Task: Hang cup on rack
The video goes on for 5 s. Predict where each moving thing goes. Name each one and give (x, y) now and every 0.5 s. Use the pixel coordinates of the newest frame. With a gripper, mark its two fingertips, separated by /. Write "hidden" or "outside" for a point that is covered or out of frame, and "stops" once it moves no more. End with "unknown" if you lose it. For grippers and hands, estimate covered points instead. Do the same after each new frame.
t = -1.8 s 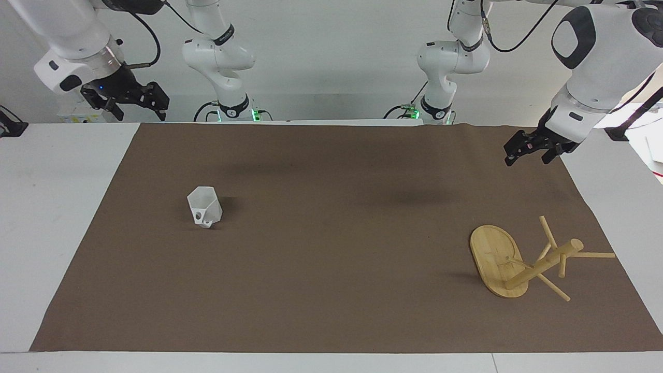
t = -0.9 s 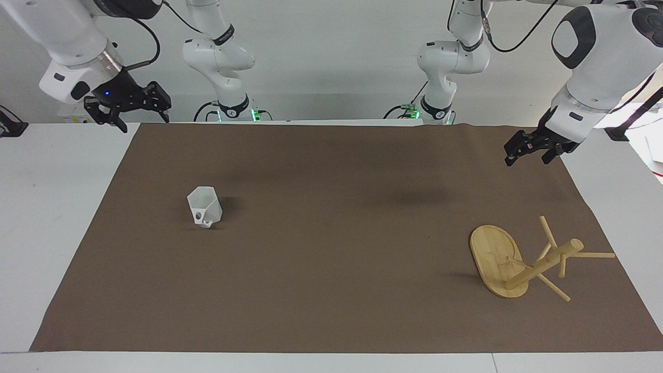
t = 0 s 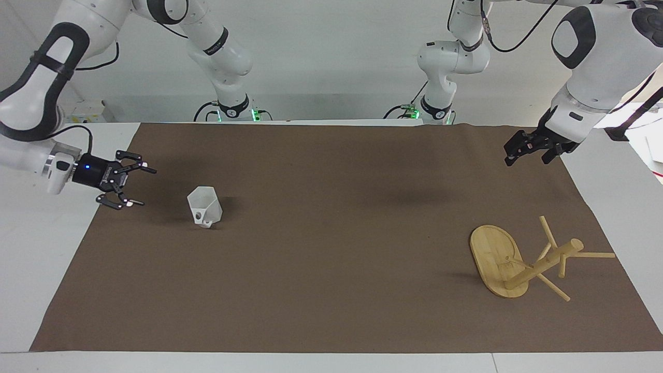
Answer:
white faceted cup: (205, 207) (205, 207) (205, 207) (205, 207) (207, 204) (207, 202) (209, 199) (221, 199) (276, 208) (329, 208) (346, 208)
robot's left gripper: (510, 162)/(545, 160) (510, 162)/(545, 160) (510, 162)/(545, 160) (510, 162)/(545, 160) (510, 162)/(545, 160) (510, 162)/(545, 160) (510, 162)/(545, 160) (509, 160)/(543, 158) (506, 156)/(540, 154) (454, 169)/(487, 164) (402, 194)/(431, 186)
robot's right gripper: (146, 204)/(157, 175) (174, 218)/(181, 192) (194, 223)/(199, 199) (202, 220)/(206, 196) (208, 218)/(211, 194) (215, 215)/(216, 192) (220, 213)/(220, 190) (231, 210)/(231, 191) (288, 224)/(288, 202) (339, 224)/(340, 201) (352, 224)/(355, 201)

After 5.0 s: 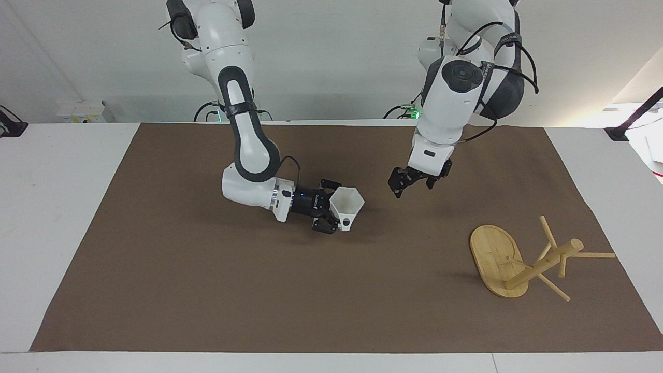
white faceted cup: (347, 208) (345, 209) (346, 209) (348, 209) (363, 224) (417, 247) (460, 245) (481, 244) (487, 247) (490, 249) (500, 252)
robot's left gripper: (399, 196)/(428, 187) (357, 206)/(387, 197) (353, 202)/(365, 198) (358, 203)/(360, 202) (370, 214)/(371, 213) (426, 240)/(427, 239) (463, 231)/(463, 230) (483, 232)/(484, 231) (488, 235)/(488, 234) (490, 237)/(490, 237) (502, 240)/(502, 239)
robot's right gripper: (352, 224)/(355, 201) (351, 224)/(354, 201) (351, 224)/(354, 201) (353, 224)/(356, 201) (329, 231)/(333, 202) (255, 225)/(258, 198) (199, 213)/(205, 185) (144, 196)/(166, 169) (122, 155)/(159, 139) (115, 126)/(153, 126) (116, 127)/(153, 128)

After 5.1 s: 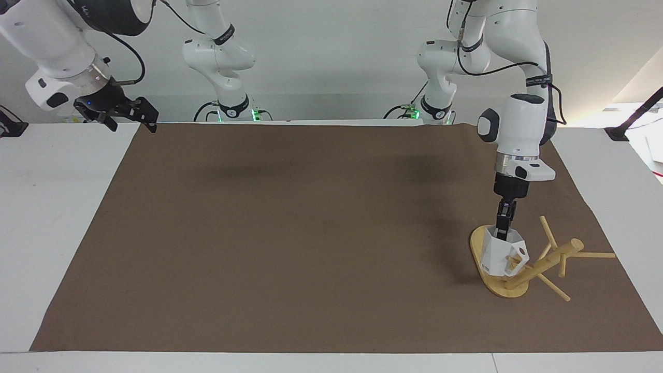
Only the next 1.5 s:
white faceted cup: (503, 253) (510, 258) (510, 267) (510, 269)
robot's left gripper: (503, 240)/(503, 240) (513, 244)/(514, 240) (497, 226)/(513, 212) (510, 165)/(541, 159)

